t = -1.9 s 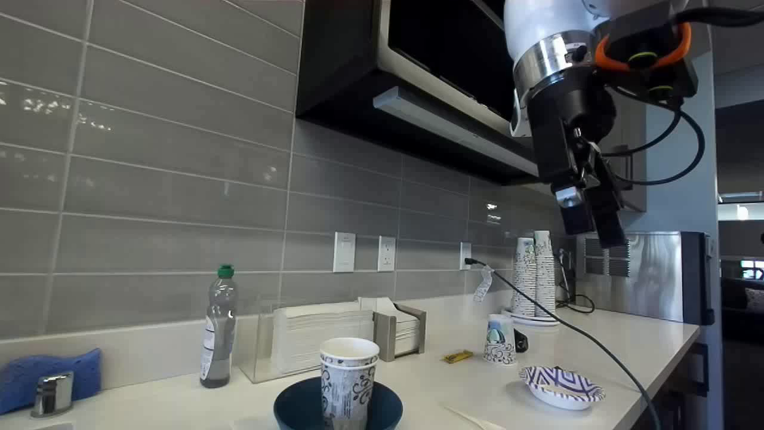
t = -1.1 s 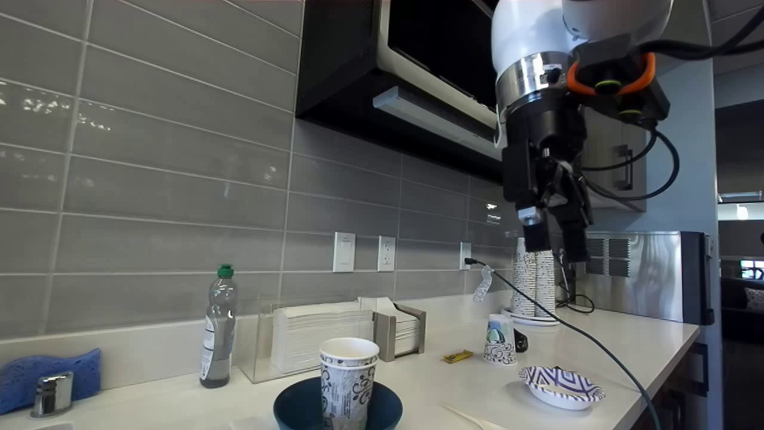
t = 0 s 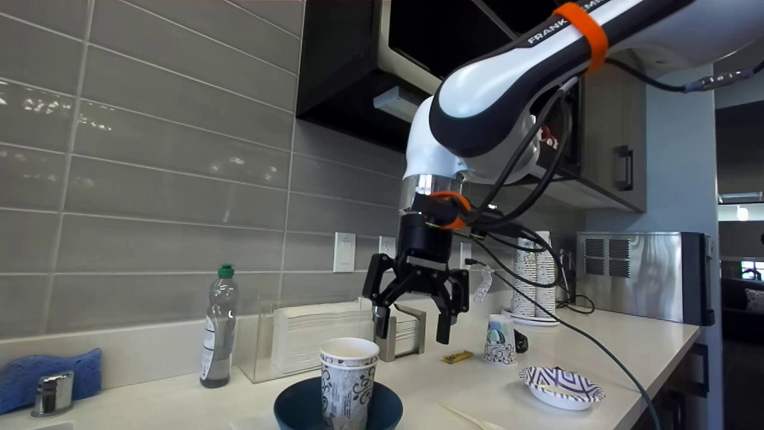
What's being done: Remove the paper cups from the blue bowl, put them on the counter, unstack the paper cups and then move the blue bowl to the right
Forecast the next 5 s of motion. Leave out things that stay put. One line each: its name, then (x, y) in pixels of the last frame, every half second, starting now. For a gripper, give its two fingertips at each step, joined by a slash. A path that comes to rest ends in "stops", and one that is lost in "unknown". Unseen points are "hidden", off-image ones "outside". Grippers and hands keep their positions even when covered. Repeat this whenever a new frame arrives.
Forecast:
patterned paper cup: (347, 398) (347, 398) (347, 398) (347, 398) (347, 398) (348, 399) (340, 394) (332, 338) (351, 317) (376, 305) (396, 298)
patterned paper cup: (349, 386) (349, 386) (349, 386) (349, 386) (349, 386) (348, 386) (342, 381) (334, 325) (353, 305) (377, 295) (398, 288)
gripper: (441, 342)/(384, 337) (414, 339)/(359, 336) (404, 349)/(350, 346) (401, 355)/(357, 354) (396, 360)/(361, 359) (384, 370)/(371, 370) (372, 367)/(368, 366) (362, 311)/(359, 311) (390, 271)/(388, 271) (418, 273)/(416, 272) (421, 277)/(418, 276)

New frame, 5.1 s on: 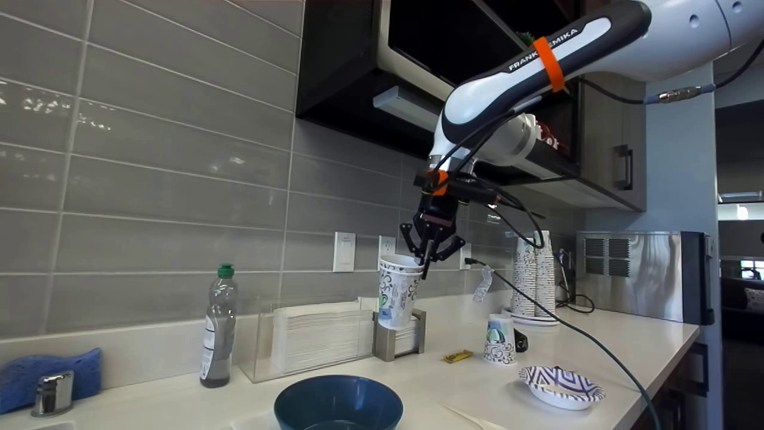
patterned paper cup: (398, 299) (409, 331) (416, 356) (410, 359) stops
patterned paper cup: (399, 289) (410, 323) (416, 347) (411, 350) stops
gripper: (422, 278)/(420, 278) (439, 309)/(437, 308) (439, 338)/(437, 337) (438, 336)/(426, 333) (427, 329)/(425, 328) (429, 321)/(428, 321) (437, 317)/(428, 314) (449, 323)/(419, 314) (450, 332)/(415, 322) (438, 336)/(424, 332) (430, 332)/(429, 332)

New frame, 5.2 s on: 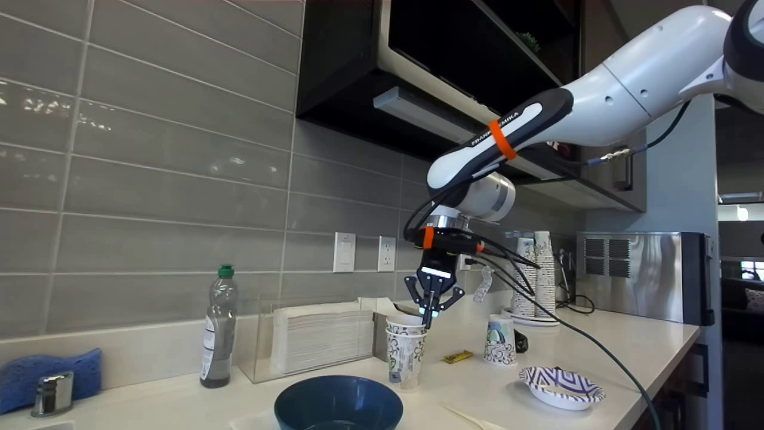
patterned paper cup: (406, 345) (396, 322) (400, 296) (404, 269) (430, 279) (451, 311) (462, 340) (460, 356) stops
gripper: (428, 328)/(426, 328) (418, 306)/(417, 306) (406, 273)/(405, 272) (419, 248)/(417, 247) (451, 261)/(450, 261) (477, 296)/(476, 296) (484, 320)/(483, 319) (482, 337)/(481, 337) (486, 342)/(473, 337) (490, 314)/(457, 302) (474, 307)/(429, 294)

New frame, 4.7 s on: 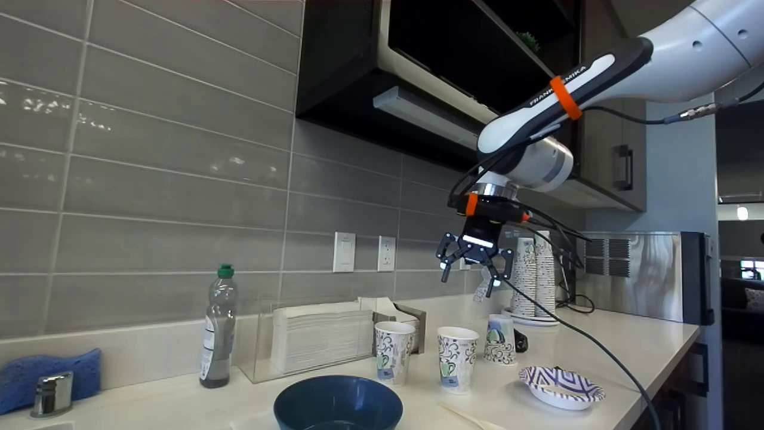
blue bowl: (338, 416) (338, 416) (338, 416) (338, 416) (338, 416) (338, 416) (331, 414) (322, 409) (318, 392) (340, 374) (374, 371)
gripper: (487, 297)/(446, 283) (462, 326)/(413, 315) (452, 374)/(401, 369) (439, 381)/(392, 379) (428, 390)/(382, 388) (409, 409)/(374, 406) (387, 412)/(376, 410) (375, 404)/(373, 404) (367, 388)/(364, 387) (386, 365)/(384, 364) (420, 367)/(417, 366)

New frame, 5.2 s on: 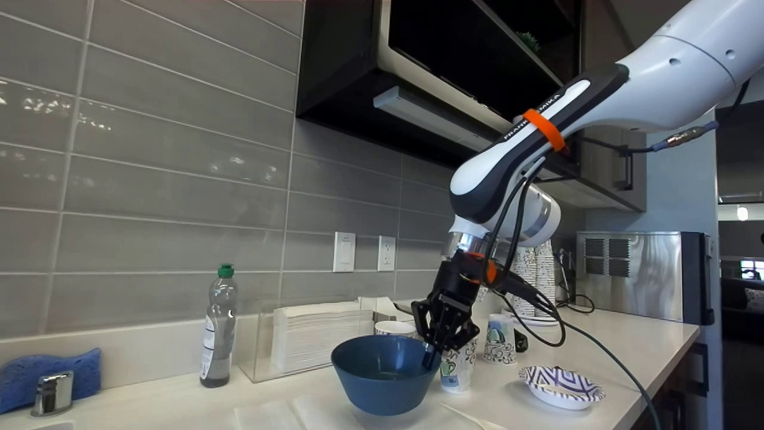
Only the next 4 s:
blue bowl: (386, 373) (410, 391) (417, 397) (416, 403) stops
gripper: (431, 370)/(429, 369) (456, 387)/(453, 386) (463, 393)/(460, 392) (469, 401)/(461, 398) (483, 396)/(449, 385) (499, 351)/(455, 342) (502, 287)/(460, 284) (480, 257)/(436, 253) unknown

